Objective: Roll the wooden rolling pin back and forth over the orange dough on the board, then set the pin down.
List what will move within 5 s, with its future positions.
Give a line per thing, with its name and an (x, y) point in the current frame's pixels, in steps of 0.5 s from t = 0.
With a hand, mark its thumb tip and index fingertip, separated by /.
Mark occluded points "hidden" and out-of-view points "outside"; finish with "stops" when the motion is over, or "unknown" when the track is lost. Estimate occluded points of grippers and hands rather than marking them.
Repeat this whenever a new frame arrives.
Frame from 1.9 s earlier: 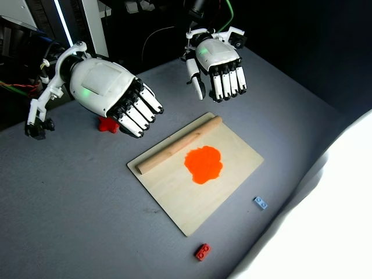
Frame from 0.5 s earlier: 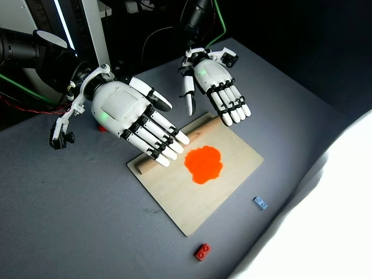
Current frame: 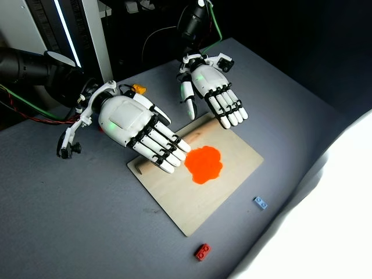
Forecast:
wooden rolling pin: (180, 145) (180, 145) (180, 145) (180, 145) (180, 145) (181, 146) (182, 146) (184, 149) (186, 152) (188, 155) (193, 160)
left robot hand: (170, 124)/(189, 151) (169, 127)/(187, 152) (172, 133)/(190, 158) (175, 139)/(191, 165) (175, 139)/(193, 164) (176, 141)/(194, 166) (177, 141)/(196, 165) (179, 144)/(198, 168) (182, 147)/(200, 173) (185, 152)/(204, 178) (188, 156)/(207, 183)
right robot hand: (193, 119)/(228, 128) (196, 121)/(228, 130) (193, 123)/(224, 133) (192, 125)/(223, 135) (193, 128)/(224, 139) (197, 130)/(227, 141) (199, 131)/(230, 144) (199, 135)/(230, 147) (199, 137)/(231, 150) (201, 139)/(233, 152) (204, 143)/(237, 156)

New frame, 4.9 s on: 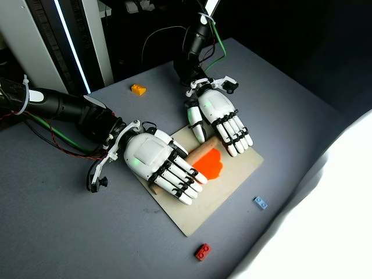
wooden rolling pin: (192, 159) (196, 163) (199, 166) (203, 169) (208, 174) (211, 179) (213, 182) stops
left robot hand: (188, 156)/(206, 183) (190, 159)/(209, 187) (192, 162)/(212, 190) (196, 165)/(215, 195) (199, 170)/(218, 200) (200, 173)/(220, 204) (201, 176)/(219, 208) (201, 176)/(219, 208) (201, 177)/(220, 210) stops
right robot hand: (203, 142)/(235, 156) (210, 145)/(244, 157) (211, 148)/(244, 160) (212, 151)/(246, 164) (216, 154)/(251, 167) (219, 157)/(255, 171) (219, 163)/(255, 177) (219, 166)/(254, 181) (222, 165)/(258, 179) (225, 164)/(261, 178) (226, 164)/(261, 178)

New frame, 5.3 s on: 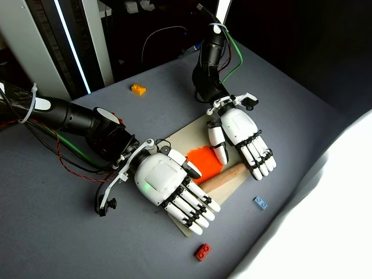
wooden rolling pin: (214, 183) (213, 182) (211, 181) (210, 180) (208, 179) (204, 176) (200, 173) (197, 171) (193, 168) (188, 166) (185, 164)
left robot hand: (201, 176)/(219, 210) (199, 172)/(217, 206) (198, 168)/(216, 201) (197, 167)/(214, 198) (197, 165)/(212, 197) (195, 163)/(210, 194) (192, 161)/(207, 192) (190, 160)/(205, 191) (187, 159)/(202, 188) (182, 156)/(198, 185) (179, 157)/(195, 186)
right robot hand: (225, 164)/(259, 180) (225, 166)/(259, 182) (224, 167)/(259, 183) (223, 166)/(255, 183) (220, 161)/(250, 179) (216, 155)/(244, 174) (212, 150)/(240, 169) (208, 144)/(236, 162) (205, 139)/(233, 156) (201, 135)/(228, 153) (198, 130)/(224, 148)

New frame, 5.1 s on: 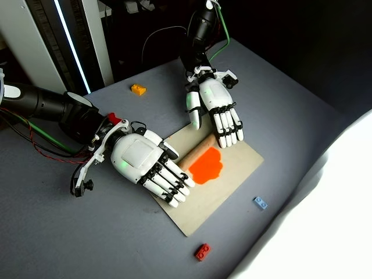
wooden rolling pin: (185, 163) (182, 160) (180, 157) (179, 154) (178, 152) stops
left robot hand: (178, 157)/(194, 186) (175, 155)/(191, 183) (173, 153)/(189, 180) (171, 151)/(187, 178) (171, 150)/(186, 177) (170, 150)/(186, 176) (171, 150)/(187, 176) (171, 150)/(187, 177) (172, 146)/(189, 176) (173, 142)/(192, 175) (172, 140)/(191, 175)
right robot hand: (197, 129)/(223, 147) (195, 125)/(221, 144) (192, 122)/(217, 141) (191, 121)/(215, 140) (191, 121)/(216, 140) (192, 121)/(218, 140) (194, 121)/(220, 141) (195, 121)/(223, 142) (194, 115)/(223, 139) (193, 109)/(223, 136) (189, 103)/(217, 132)

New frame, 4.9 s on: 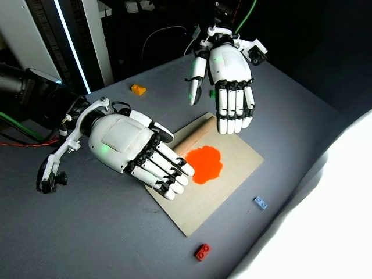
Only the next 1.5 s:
left robot hand: (173, 138)/(194, 174) (169, 145)/(180, 180) (163, 146)/(174, 170) (158, 137)/(176, 158)
right robot hand: (192, 105)/(223, 134) (178, 95)/(195, 124) (186, 88)/(193, 100) (184, 84)/(190, 93)

